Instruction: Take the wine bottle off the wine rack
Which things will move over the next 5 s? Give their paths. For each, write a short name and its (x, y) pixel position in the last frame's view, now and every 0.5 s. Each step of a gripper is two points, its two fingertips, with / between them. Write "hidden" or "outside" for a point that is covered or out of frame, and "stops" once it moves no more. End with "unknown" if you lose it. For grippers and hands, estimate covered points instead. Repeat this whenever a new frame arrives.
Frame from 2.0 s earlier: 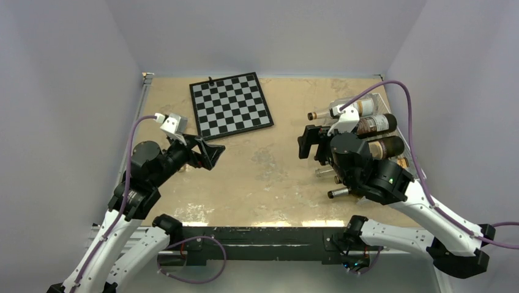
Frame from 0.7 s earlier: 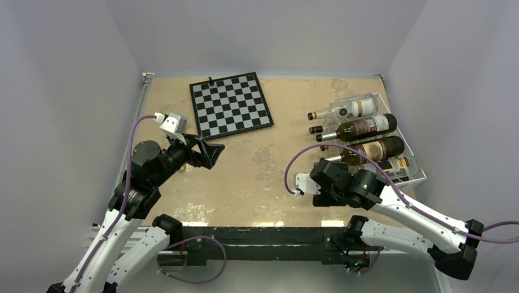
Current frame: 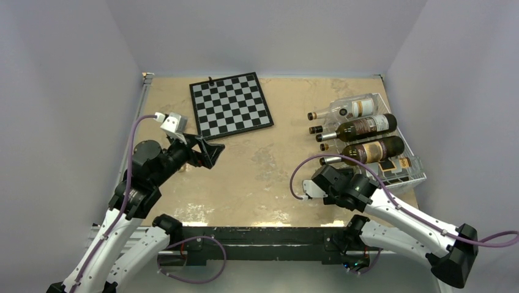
clear square liquor bottle: (383, 171) (383, 171) (380, 171) (375, 172) (368, 174) (362, 175) (358, 176) hidden hidden hidden hidden
robot's right gripper: (348, 186)/(347, 170) (349, 178)/(348, 170) (346, 179)/(345, 171) (340, 181)/(339, 173) (332, 182)/(331, 174) (333, 180)/(333, 172) (338, 175)/(340, 167) (340, 167)/(344, 159) (339, 164)/(345, 156) (333, 164)/(339, 157) (318, 169)/(324, 163)

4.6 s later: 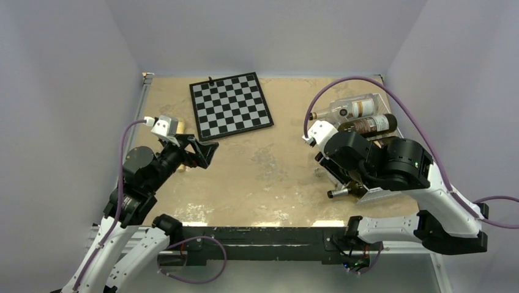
robot's left gripper: (194, 134)/(216, 141) (189, 133)/(212, 139) (165, 135)/(191, 137) (162, 136)/(187, 136) (161, 136)/(186, 136) (160, 136)/(186, 135) (159, 136)/(185, 135) (161, 136)/(187, 136) (169, 136)/(194, 138) stops
robot's right gripper: (333, 165)/(339, 158) (303, 165)/(309, 159) (252, 144)/(259, 139) (226, 131)/(233, 128) (222, 132)/(228, 129) (219, 130)/(226, 126) (208, 125)/(220, 118) (227, 128)/(242, 115) (289, 165)/(295, 144) (318, 176)/(315, 159) (330, 167)/(327, 151)

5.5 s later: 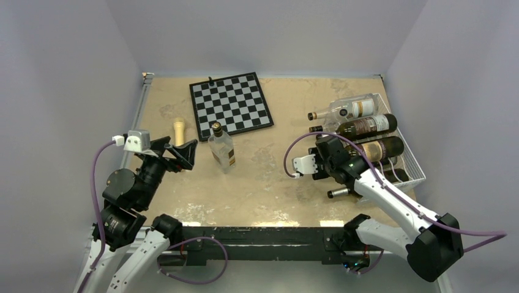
brown wine bottle with gold label: (367, 151) (367, 151) (367, 151) (365, 153) (364, 159) (365, 165) hidden (328, 166) (283, 154) (259, 143) (253, 138)
robot's right gripper: (331, 162)/(329, 148) (335, 161)/(333, 149) (336, 159)/(336, 152) (335, 160)/(334, 153) (332, 166)/(330, 159) (335, 171)/(335, 163) (325, 162)/(326, 154) (304, 152)/(308, 143) (262, 128)/(268, 122) (242, 115)/(248, 111) (239, 116)/(244, 112)

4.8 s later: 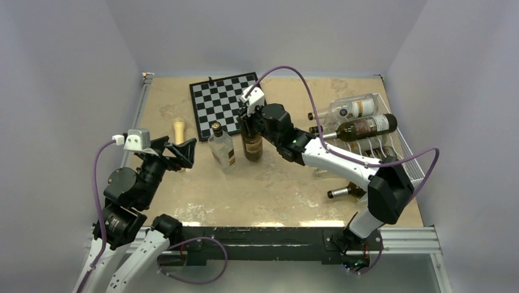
robot's right gripper: (238, 117)/(244, 112) (241, 115)/(247, 111) (238, 117)/(250, 110) (247, 112)/(266, 96) (285, 137)/(294, 112) (315, 146)/(317, 125) (325, 144)/(325, 127) (327, 140)/(326, 126) (330, 136)/(329, 128) (328, 134)/(328, 128) (327, 138)/(327, 131)

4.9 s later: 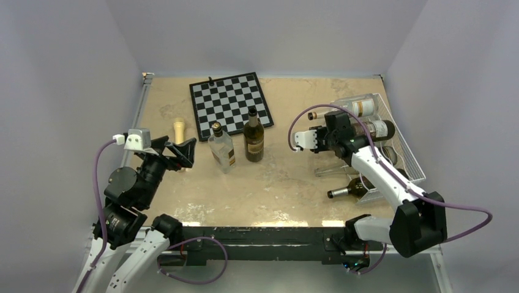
dark green wine bottle with brown and white label: (358, 133) (362, 137) (359, 140) (348, 147) (309, 134) (289, 121) (289, 92) (284, 91) stops
robot's right gripper: (326, 137)/(326, 130) (327, 141)/(328, 135) (327, 132)/(329, 125) (314, 131)/(318, 124) (292, 107)/(298, 101) (275, 93)/(280, 89) (280, 60)/(286, 57) (273, 62)/(279, 60) (270, 60)/(283, 54) (280, 46)/(296, 35) (296, 95)/(309, 75)

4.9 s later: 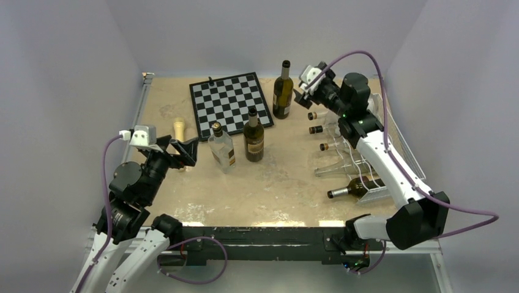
clear round bottle with white label: (348, 109) (348, 109) (348, 109) (348, 109) (350, 109) (353, 109) (354, 112) (351, 118) (346, 125) (337, 134) (308, 135)
robot's right gripper: (294, 88)/(308, 69) (313, 119)/(316, 99) (319, 120)/(320, 102) (324, 121)/(324, 105) (326, 113)/(326, 104) (329, 113)/(329, 103) (330, 109)/(332, 101) (326, 116)/(328, 107) (318, 122)/(320, 113) (314, 125)/(320, 115) (294, 115)/(302, 109)

